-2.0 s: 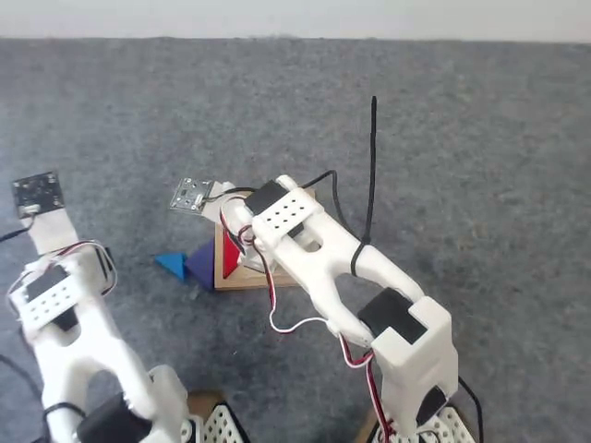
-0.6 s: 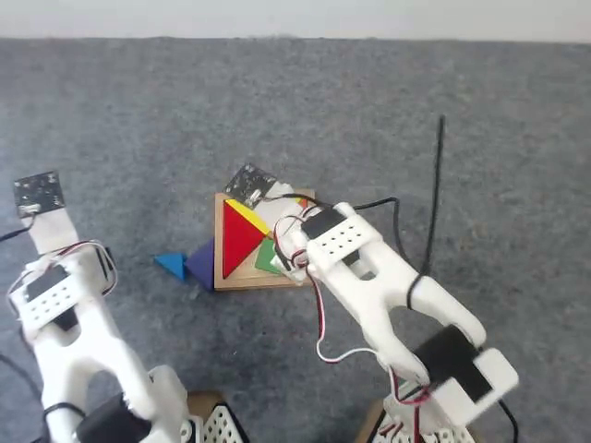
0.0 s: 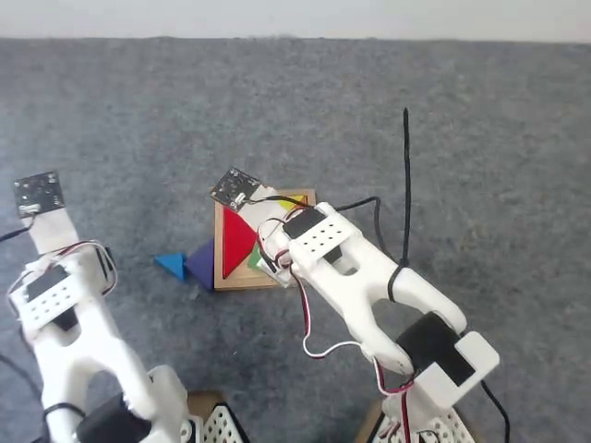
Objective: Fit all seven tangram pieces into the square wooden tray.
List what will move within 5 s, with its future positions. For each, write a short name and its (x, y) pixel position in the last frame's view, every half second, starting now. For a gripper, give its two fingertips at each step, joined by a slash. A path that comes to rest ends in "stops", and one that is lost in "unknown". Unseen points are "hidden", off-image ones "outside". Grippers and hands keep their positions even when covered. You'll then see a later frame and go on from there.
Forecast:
purple triangle piece: (203, 264) (203, 264) (203, 264) (203, 264) (203, 264) (203, 264) (203, 264) (203, 264) (203, 264) (203, 264) (203, 280)
left gripper: (83, 280)/(94, 276) (83, 280)/(94, 276) (83, 280)/(94, 276) (83, 280)/(94, 276) (83, 280)/(94, 276) (83, 280)/(94, 276) (94, 271)/(107, 268) (153, 260)/(178, 266) (166, 264)/(201, 273) (151, 264)/(191, 263) (164, 271)/(191, 262)
right gripper: (269, 259)/(277, 250) (272, 239)/(280, 232) (273, 245)/(281, 237) (271, 238)/(278, 231) (243, 258)/(250, 251) (267, 245)/(274, 238) (290, 232)/(298, 225) (400, 272)/(410, 269) (427, 290)/(438, 287) stops

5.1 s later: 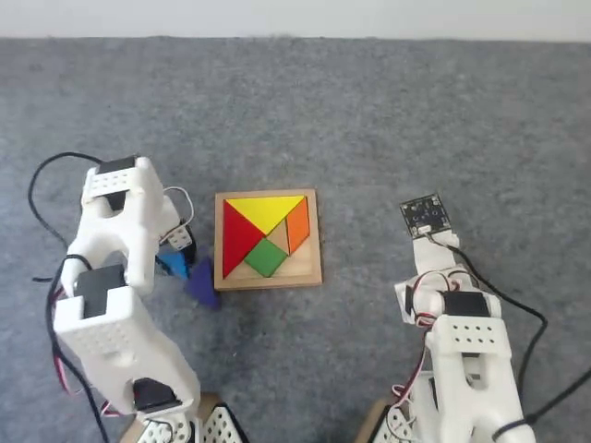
small blue triangle piece: (175, 263) (163, 253) (160, 247) (158, 246) (156, 244) (156, 242) (156, 243) (152, 250) (144, 260) (138, 269) hidden
left gripper: (168, 273)/(191, 263) (158, 260)/(172, 258) (147, 251)/(168, 247) (137, 254)/(172, 244) (130, 255)/(177, 240) (139, 249)/(182, 237) (146, 246)/(178, 238) (140, 248)/(165, 244) (125, 249)/(143, 250) (115, 254)/(130, 260) (122, 272)/(146, 283)

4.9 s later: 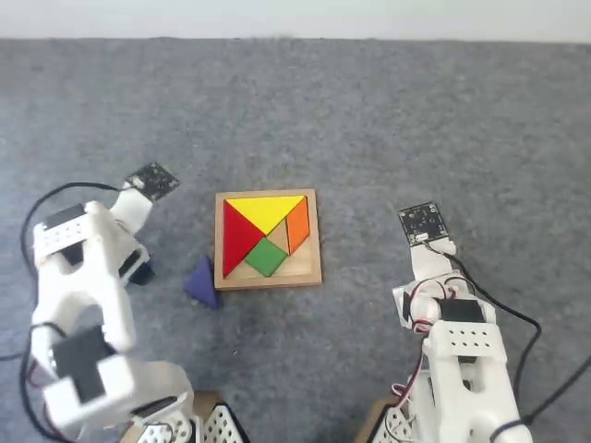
small blue triangle piece: hidden hidden (149, 267) (147, 269) (142, 274) (138, 276) (135, 275) hidden hidden hidden hidden
left gripper: (122, 271)/(146, 281) (122, 275)/(148, 287) (126, 279)/(148, 290) (131, 277)/(163, 286) (133, 273)/(167, 281) (128, 266)/(155, 272) (117, 255)/(132, 259) (127, 280)/(151, 294) (125, 281)/(150, 298) (122, 278)/(145, 293) (134, 275)/(146, 288)

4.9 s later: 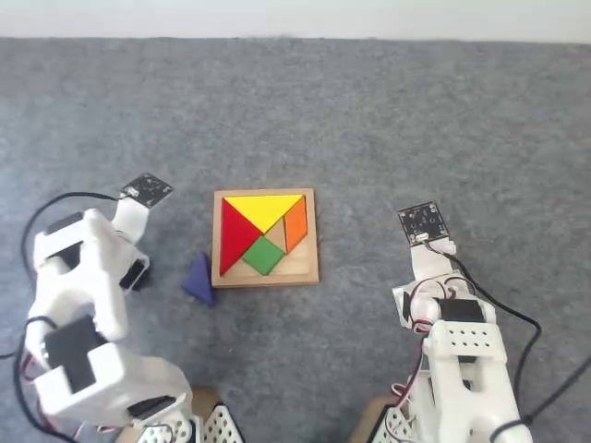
small blue triangle piece: hidden hidden (217, 275) (244, 268) (242, 264) (239, 261) (237, 260) (236, 253) (234, 257) (238, 260) (246, 258)
left gripper: (126, 276)/(139, 288) (167, 271)/(174, 286) (208, 266)/(209, 284) (239, 261)/(237, 280) (237, 258)/(237, 277) (235, 255)/(235, 276) (234, 246)/(236, 265) (233, 231)/(236, 243) (228, 237)/(232, 247) (230, 244)/(233, 254) (237, 240)/(241, 249)

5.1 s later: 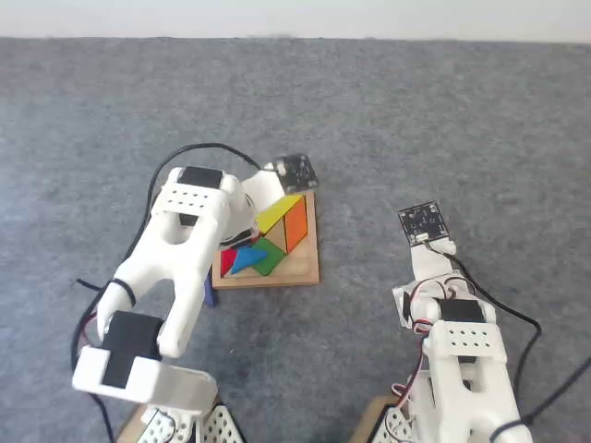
small blue triangle piece: (246, 258) (246, 258) (241, 270) (237, 271) stops
purple triangle piece: (202, 283) (202, 283) hidden hidden (194, 281) (194, 281) (194, 281) (194, 281) (194, 282) (189, 284) (176, 294)
left gripper: (237, 237)/(241, 246) (247, 237)/(250, 246) (250, 258)/(254, 267) (237, 251)/(241, 261) (233, 250)/(237, 260) (235, 260)/(238, 269) (170, 256)/(182, 266) (148, 274)/(165, 286) (179, 266)/(202, 276) (175, 274)/(202, 284) (166, 285)/(197, 296)

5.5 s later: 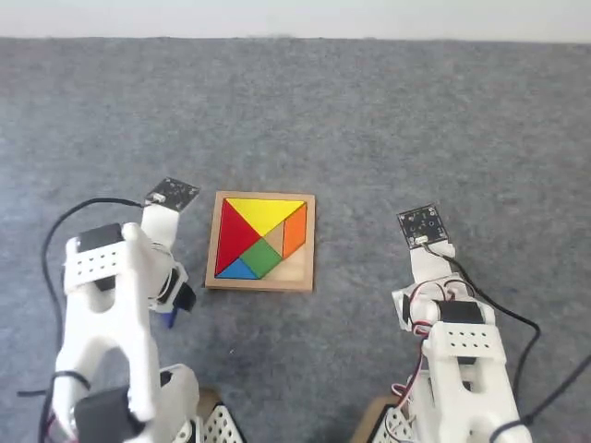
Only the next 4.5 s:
purple triangle piece: (163, 304) (165, 307) (154, 310) (135, 307) (135, 309) (136, 312) (136, 312) (135, 313) (134, 315) hidden
left gripper: (157, 295)/(191, 308) (157, 296)/(192, 308) (137, 298)/(171, 308) (112, 299)/(143, 307) (109, 297)/(137, 306) (107, 294)/(132, 304) (112, 292)/(139, 303) (119, 299)/(149, 309) (108, 302)/(132, 311) (78, 299)/(96, 304)

